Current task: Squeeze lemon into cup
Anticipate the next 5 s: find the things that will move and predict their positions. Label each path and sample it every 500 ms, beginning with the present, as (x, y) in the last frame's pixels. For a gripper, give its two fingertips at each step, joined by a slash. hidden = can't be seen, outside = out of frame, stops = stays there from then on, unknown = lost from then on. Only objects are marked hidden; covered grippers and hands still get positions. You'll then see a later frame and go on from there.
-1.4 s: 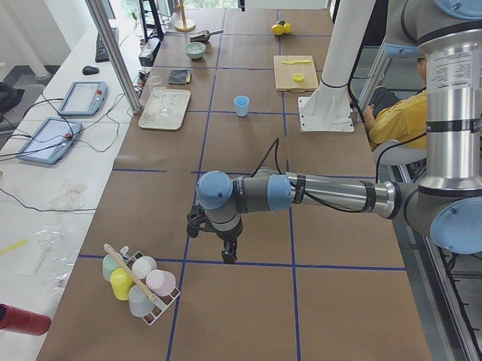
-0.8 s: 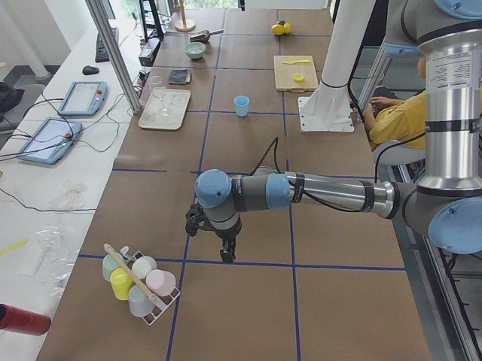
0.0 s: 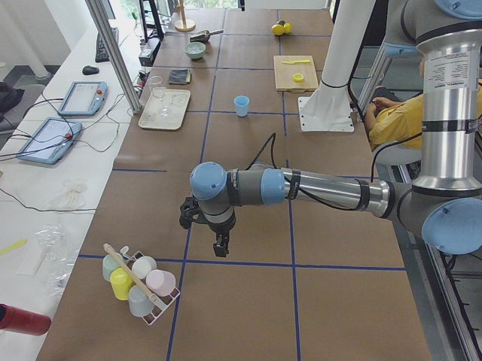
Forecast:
robot's left gripper: (225, 251)/(230, 225) (224, 248)/(229, 222) (222, 237)/(228, 211) (219, 229)/(227, 203) (219, 229)/(226, 203) (216, 228)/(225, 203) (214, 227)/(224, 202) stops
robot's right gripper: (243, 11)/(243, 5) (243, 11)/(243, 5) (242, 10)/(242, 5) (248, 15)/(246, 10) (263, 33)/(260, 28) (285, 58)/(281, 51) (299, 71)/(296, 63) (301, 79)/(298, 71) (301, 81)/(298, 72) stops

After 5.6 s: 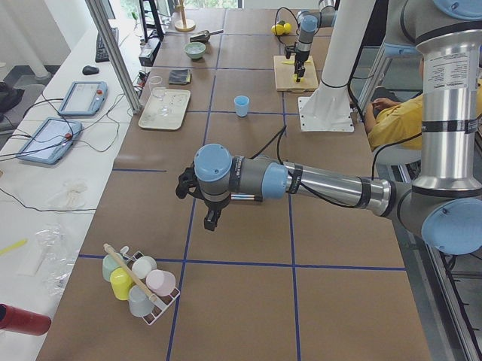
yellow lemon slice: (298, 76) (297, 75) (296, 73) (294, 70) (293, 67) (287, 66) (269, 73) (256, 80) (249, 87) (245, 93) (242, 97)
robot's right gripper: (296, 81)/(294, 76) (294, 78)/(292, 74) (294, 74)/(292, 70) (294, 71)/(292, 67) (293, 68)/(292, 63) (288, 69)/(287, 65) (269, 76)/(269, 72) (249, 84)/(251, 81) (242, 95)/(244, 90) (239, 98)/(241, 94) (239, 99)/(242, 93)

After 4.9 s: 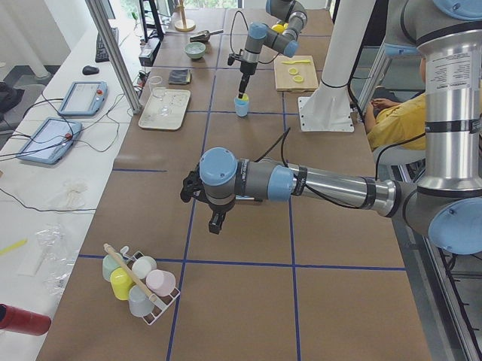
steel muddler with black tip: (238, 197) (238, 197) (238, 197) (238, 197) (238, 197) (238, 196) (238, 194) (238, 193) (237, 176) (235, 143) (233, 110)
robot's left gripper: (218, 228)/(228, 202) (218, 227)/(227, 202) (212, 220)/(223, 199) (214, 212)/(221, 192) (217, 208)/(223, 191) (222, 209)/(227, 192) (230, 207)/(234, 192) (232, 200)/(234, 193) (230, 187)/(232, 182) (229, 142)/(231, 137) (227, 86)/(230, 82)
robot's right gripper: (239, 99)/(241, 94) (237, 97)/(240, 90) (233, 72)/(236, 66) (236, 49)/(235, 43) (239, 42)/(238, 35) (240, 42)/(238, 35) (240, 42)/(238, 35) (240, 42)/(238, 35) (240, 41)/(238, 35) (242, 39)/(240, 33) (245, 37)/(243, 31)

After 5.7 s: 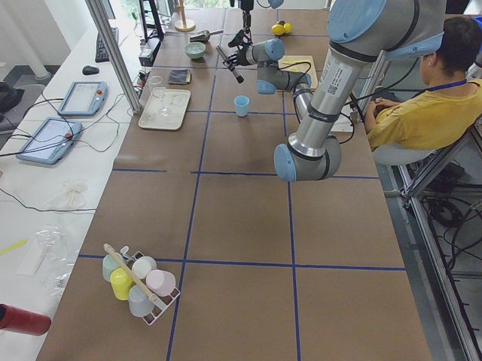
steel muddler with black tip: (230, 64) (232, 71) (235, 77) (237, 83) (239, 87) (240, 90) (240, 89) (242, 82) (240, 73) (238, 64) (233, 64)
robot's left gripper: (223, 64)/(226, 60) (223, 67)/(227, 64) (229, 75)/(233, 73) (234, 81)/(238, 78) (236, 86)/(240, 83) (236, 88)/(240, 85) (236, 88)/(240, 86) (237, 83)/(240, 80) (237, 61)/(241, 59) (233, 48)/(237, 45) (228, 61)/(232, 59)

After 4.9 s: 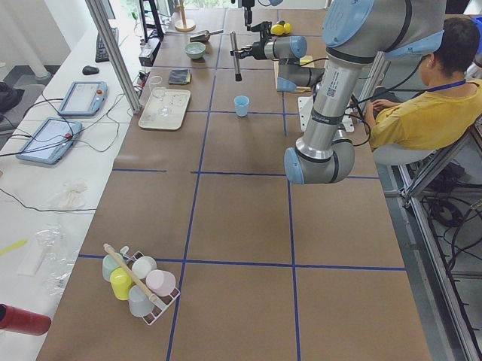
steel muddler with black tip: (236, 56) (224, 84) (225, 116) (228, 148) (231, 178) (232, 185) (234, 192) (235, 193) stops
robot's left gripper: (230, 54)/(234, 53) (218, 81)/(223, 80) (215, 120)/(219, 118) (218, 159)/(220, 154) (226, 185)/(227, 180) (228, 194)/(229, 189) (229, 197)/(229, 192) (229, 197)/(230, 192) (229, 198)/(230, 193) stops

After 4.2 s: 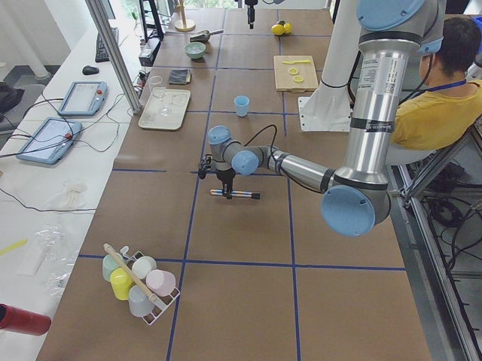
robot's left gripper: (229, 199)/(230, 194) (230, 201)/(231, 196) (229, 202)/(231, 189) (229, 191)/(233, 175) (216, 203)/(225, 183) (212, 239)/(221, 215) (211, 252)/(219, 226) (211, 253)/(219, 227) (218, 255)/(226, 229) (219, 249)/(227, 224) (215, 247)/(224, 221)
robot's right gripper: (251, 29)/(249, 25) (251, 29)/(249, 25) (251, 29)/(249, 25) (250, 26)/(249, 21) (248, 16)/(247, 11) (253, 7)/(251, 1) stops

